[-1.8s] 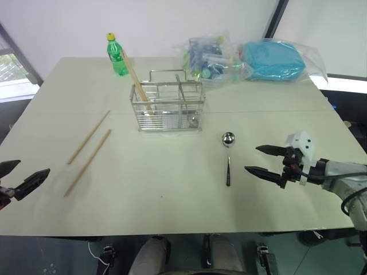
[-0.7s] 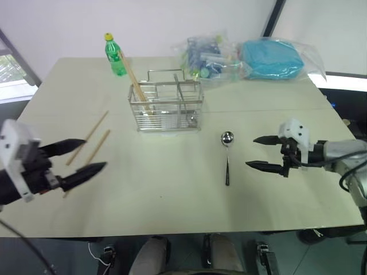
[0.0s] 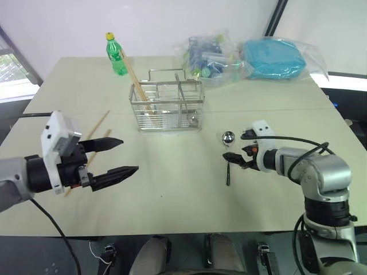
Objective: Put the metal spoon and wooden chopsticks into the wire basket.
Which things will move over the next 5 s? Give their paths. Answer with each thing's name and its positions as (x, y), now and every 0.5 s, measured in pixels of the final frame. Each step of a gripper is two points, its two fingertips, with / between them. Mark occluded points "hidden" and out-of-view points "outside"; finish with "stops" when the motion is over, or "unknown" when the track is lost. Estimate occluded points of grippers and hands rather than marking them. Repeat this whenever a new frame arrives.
metal spoon: (228, 158) (228, 158) (224, 157) (223, 156) (223, 156) (220, 156) (234, 110) (208, 56) (180, 71) (176, 96) (177, 100)
wooden chopstick: (87, 163) (87, 163) (82, 166) (81, 167) (81, 167) (81, 167) (78, 168) (79, 168) (78, 168) stops
wooden chopstick: (88, 137) (85, 139) (83, 140) (82, 140) (82, 140) (82, 140) (80, 141) (81, 141) (78, 142) stops
left gripper: (123, 142)/(139, 167) (123, 136)/(139, 162) (123, 132)/(139, 157) (120, 126)/(137, 151) (119, 125)/(136, 150) (117, 121)/(134, 145) (116, 110)/(134, 134) (110, 94)/(132, 115) (102, 86)/(127, 106) (87, 96)/(113, 112) (73, 117)/(98, 126)
right gripper: (241, 148)/(222, 155) (241, 146)/(222, 150) (233, 146)/(219, 149) (227, 146)/(221, 147) (226, 150)/(217, 152) (221, 151)/(215, 153) (234, 106)/(230, 107) (209, 53)/(205, 53) (180, 52)/(172, 52) (204, 41)/(189, 46) (226, 73)/(214, 89)

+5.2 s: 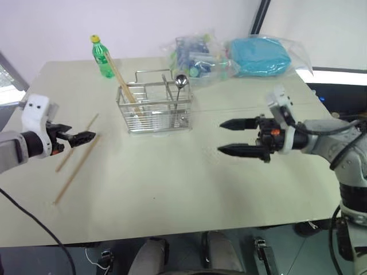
metal spoon: (178, 100) (187, 100) (188, 100) (187, 100) (187, 100) (187, 100) (187, 100) (182, 100) (186, 100) stops
wooden chopstick: (76, 170) (86, 163) (86, 163) (92, 158) (76, 35) (123, 46) (143, 78) (140, 78) (145, 77) stops
wooden chopstick: (76, 143) (87, 138) (87, 138) (87, 138) (87, 138) (87, 138) (87, 138) (83, 139) (85, 138) (89, 137) (78, 100)
left gripper: (72, 127)/(95, 134) (85, 151)/(104, 156) (92, 146)/(101, 147) (101, 141)/(104, 141) (59, 2)/(63, 2) (112, 13)/(116, 12) (125, 22)/(144, 19) (66, 32)/(94, 34) (73, 114)/(95, 119) (86, 132)/(99, 135) (77, 96)/(81, 96)
right gripper: (220, 125)/(217, 148) (222, 133)/(218, 155) (223, 136)/(217, 156) (223, 137)/(218, 158) (224, 131)/(219, 152) (227, 131)/(220, 150) (232, 128)/(224, 147) (228, 124)/(220, 143) (227, 127)/(220, 144) (230, 129)/(222, 146) (233, 129)/(225, 146)

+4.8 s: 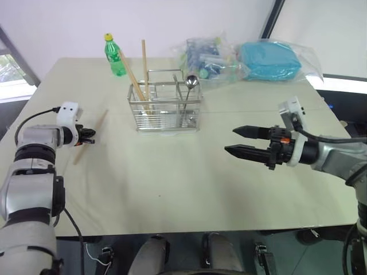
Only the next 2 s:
wooden chopstick: (91, 137) (58, 44) (121, 45) (128, 59) (135, 74)
left gripper: (92, 132)/(96, 132) (55, 42)/(60, 42) (107, 11)/(112, 10) (115, 26)/(128, 21) (122, 41)/(143, 32)
right gripper: (232, 131)/(224, 148) (233, 127)/(225, 144) (237, 124)/(228, 142) (238, 124)/(228, 141) (240, 124)/(229, 139)

